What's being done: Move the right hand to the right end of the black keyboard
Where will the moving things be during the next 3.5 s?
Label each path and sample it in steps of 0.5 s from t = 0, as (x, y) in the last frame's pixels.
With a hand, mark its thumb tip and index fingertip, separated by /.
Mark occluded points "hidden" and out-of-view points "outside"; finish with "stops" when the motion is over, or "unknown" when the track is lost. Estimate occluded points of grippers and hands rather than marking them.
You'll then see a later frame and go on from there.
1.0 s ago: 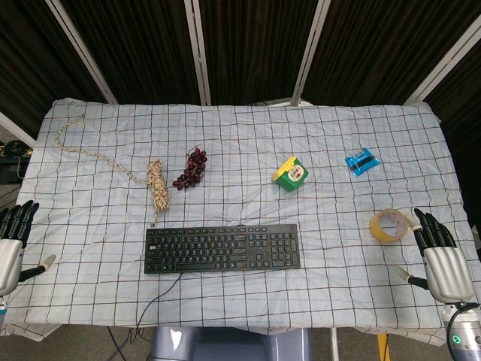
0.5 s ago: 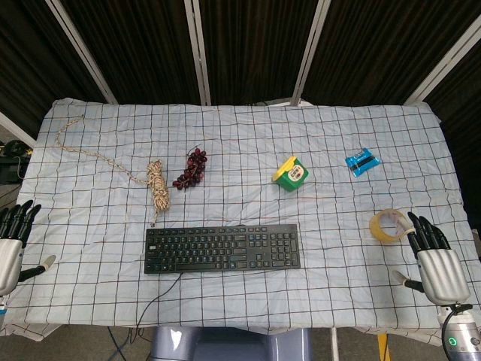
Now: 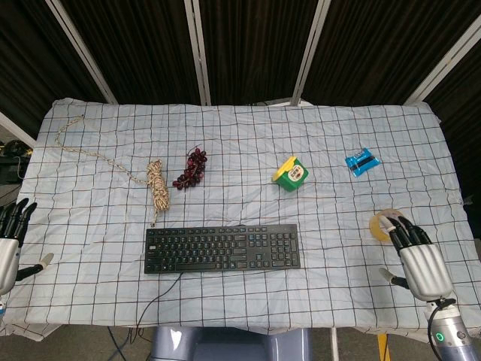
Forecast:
right hand: (380, 269)/(380, 217) (348, 258)/(337, 223) (316, 260)/(304, 227) (307, 270)/(294, 240) (303, 274)/(292, 244) (304, 277)/(293, 246) (303, 273)/(293, 242) (305, 255)/(295, 222)

